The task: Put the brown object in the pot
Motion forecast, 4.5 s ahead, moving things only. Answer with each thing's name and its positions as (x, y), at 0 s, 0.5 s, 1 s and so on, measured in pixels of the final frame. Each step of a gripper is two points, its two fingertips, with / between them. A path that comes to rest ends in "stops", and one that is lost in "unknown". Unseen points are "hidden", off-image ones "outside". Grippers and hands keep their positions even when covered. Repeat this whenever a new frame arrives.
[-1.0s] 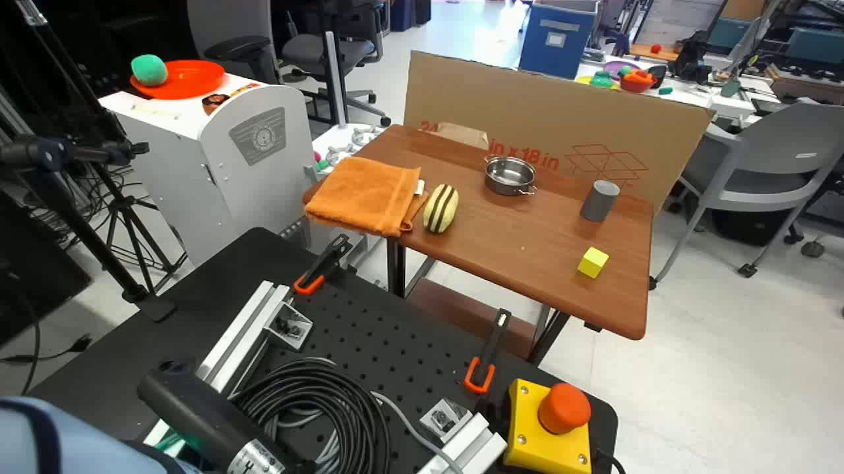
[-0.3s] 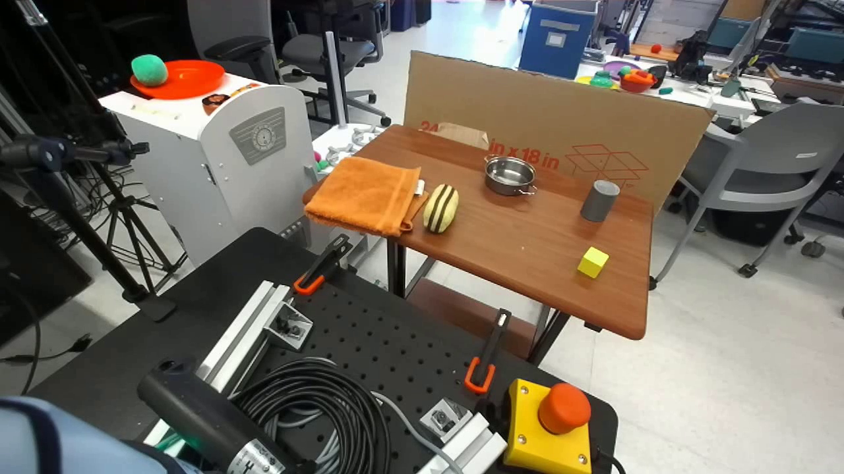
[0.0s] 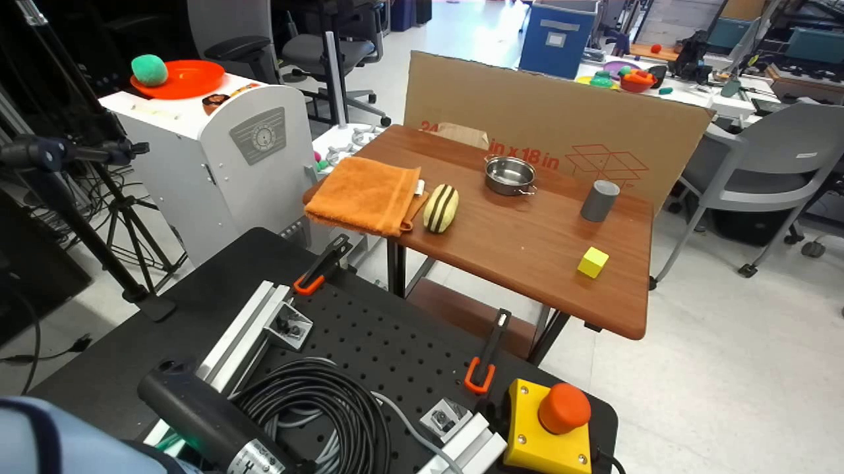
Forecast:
yellow plush with brown stripes: (440, 209) (440, 209) (440, 209) (440, 209) (443, 208) (455, 195) (487, 150) (516, 139) (512, 151) (510, 164)
gripper: (424, 20)/(353, 17) (462, 70)/(396, 62) (471, 160)/(418, 145) (469, 200)/(420, 186) (459, 215)/(422, 205) (458, 213)/(446, 211) (496, 153)/(488, 152) (522, 150)/(515, 150) (520, 161)/(506, 159) (531, 162)/(493, 159)

